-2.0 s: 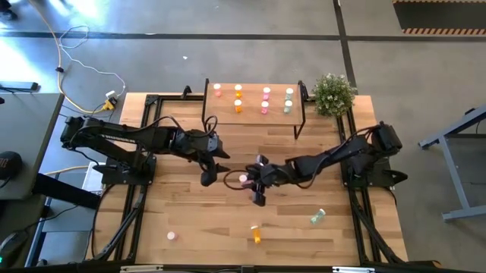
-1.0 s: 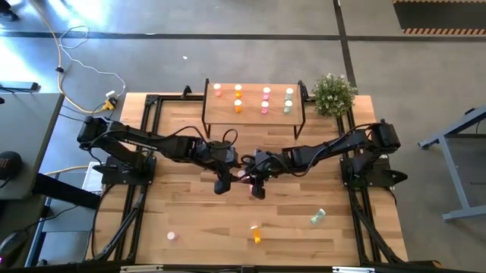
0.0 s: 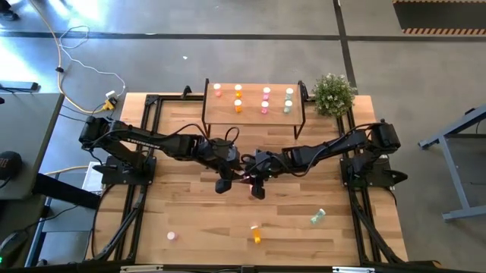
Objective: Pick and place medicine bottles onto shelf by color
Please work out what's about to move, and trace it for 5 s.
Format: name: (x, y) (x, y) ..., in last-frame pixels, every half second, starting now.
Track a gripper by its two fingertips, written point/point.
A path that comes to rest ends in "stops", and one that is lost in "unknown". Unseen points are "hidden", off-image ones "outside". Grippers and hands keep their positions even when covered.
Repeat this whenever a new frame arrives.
coral bottle with white cap: (242, 177) (241, 177) (239, 175) (230, 150) (219, 123) (212, 101) (217, 105) stops
robot's left gripper: (243, 173)/(243, 178) (243, 173)/(242, 179) (239, 172)/(239, 178) (235, 151)/(235, 156) (222, 115)/(224, 120) (213, 99)/(215, 104) (217, 102)/(219, 107) stops
robot's right gripper: (241, 181)/(241, 177) (241, 181)/(241, 176) (242, 180)/(243, 171) (247, 163)/(249, 154) (255, 134)/(259, 126) (261, 115)/(267, 108) (263, 110)/(269, 104) stops

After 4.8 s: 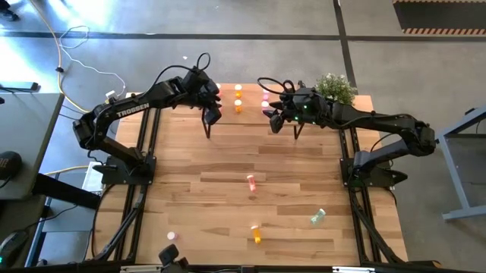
robot's left gripper: (218, 101)/(221, 106) (215, 98)/(220, 107) (212, 94)/(217, 103) (199, 112)/(203, 120) (188, 161)/(191, 169) (173, 198)/(176, 207) (160, 222)/(163, 232) (161, 240)/(164, 250) (164, 243)/(167, 253) (165, 253)/(169, 263) (164, 242)/(169, 252)
robot's right gripper: (263, 111)/(269, 105) (263, 111)/(269, 105) (263, 111)/(269, 105) (265, 115)/(270, 109) (264, 120)/(269, 114) (263, 126)/(267, 119) (261, 136)/(265, 128) (260, 147)/(263, 139) (261, 154)/(264, 145) stops

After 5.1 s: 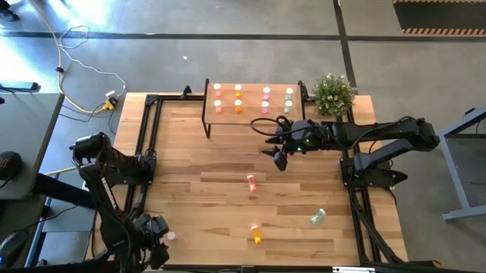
pink bottle with white cap: (172, 237) (172, 237) (172, 237) hidden hidden hidden hidden hidden hidden (194, 236) (225, 207)
robot's left gripper: (163, 237)/(168, 247) (169, 231)/(174, 241) (171, 230)/(175, 240) (173, 231)/(175, 237) (171, 233)/(173, 239) (170, 231)/(174, 241) (168, 231)/(172, 240) (169, 233)/(172, 240) (170, 235)/(172, 240) (191, 230)/(192, 236) (221, 204)/(221, 210)
robot's right gripper: (262, 150)/(265, 142) (262, 149)/(265, 141) (262, 150)/(265, 141) (262, 150)/(265, 141) (262, 150)/(265, 141) (262, 150)/(265, 141) (262, 150)/(265, 141) (262, 150)/(265, 141) (262, 150)/(265, 141) (264, 166)/(264, 158) (263, 168)/(263, 159)

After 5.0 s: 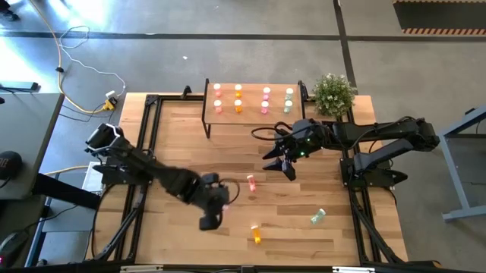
pink bottle with white cap: (225, 207) (245, 178) (250, 170) (255, 162) (257, 158) (256, 157) (256, 156) (257, 155) (258, 153) (261, 147) (267, 132)
robot's left gripper: (221, 204)/(221, 210) (243, 174)/(241, 180) (254, 158)/(251, 164) (256, 155)/(254, 161) (257, 154)/(254, 160) (257, 153)/(254, 160) (258, 152)/(255, 158) (260, 150)/(257, 157) (261, 149)/(257, 157) (260, 140)/(256, 153) (254, 132)/(250, 145)
robot's right gripper: (263, 168)/(263, 159) (264, 170)/(263, 161) (259, 166)/(259, 157) (257, 164)/(257, 155) (257, 163)/(257, 156) (257, 163)/(257, 158) (258, 164)/(258, 160) (260, 165)/(259, 162) (259, 165)/(259, 161) (258, 160)/(259, 156) (258, 152)/(259, 148)

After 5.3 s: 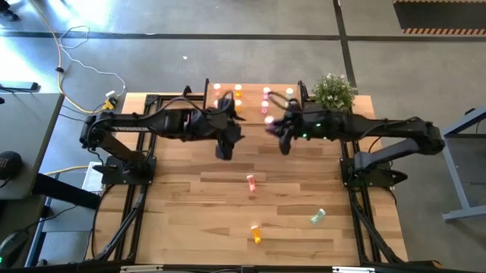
pink bottle with white cap: (270, 124) (290, 107) (285, 118) (273, 123) (266, 120) (266, 118) stops
robot's left gripper: (246, 121)/(245, 135) (234, 103)/(235, 117) (232, 99)/(234, 113) (230, 96)/(233, 110) stops
robot's right gripper: (265, 129)/(267, 124) (287, 106)/(291, 103) (280, 119)/(283, 116) (267, 124)/(271, 120) (260, 119)/(264, 116) stops

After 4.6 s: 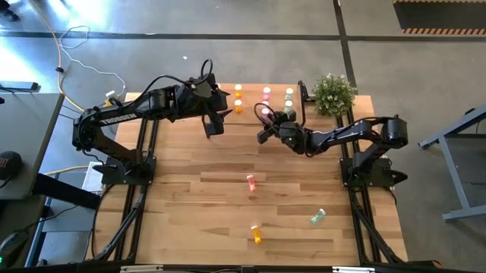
robot's left gripper: (230, 95)/(232, 109) (229, 95)/(232, 109) (229, 95)/(232, 110) (229, 95)/(232, 110) (230, 95)/(231, 109) (230, 95)/(231, 109) (231, 98)/(233, 112) (233, 109)/(235, 121) stops
robot's right gripper: (261, 118)/(265, 115) (260, 117)/(266, 113) (262, 113)/(269, 109) (261, 113)/(268, 109) (261, 111)/(268, 107) (263, 108)/(270, 104) (269, 98)/(276, 93) (274, 86)/(281, 80) (268, 85)/(274, 80) (262, 97)/(267, 95) (254, 95)/(259, 93)

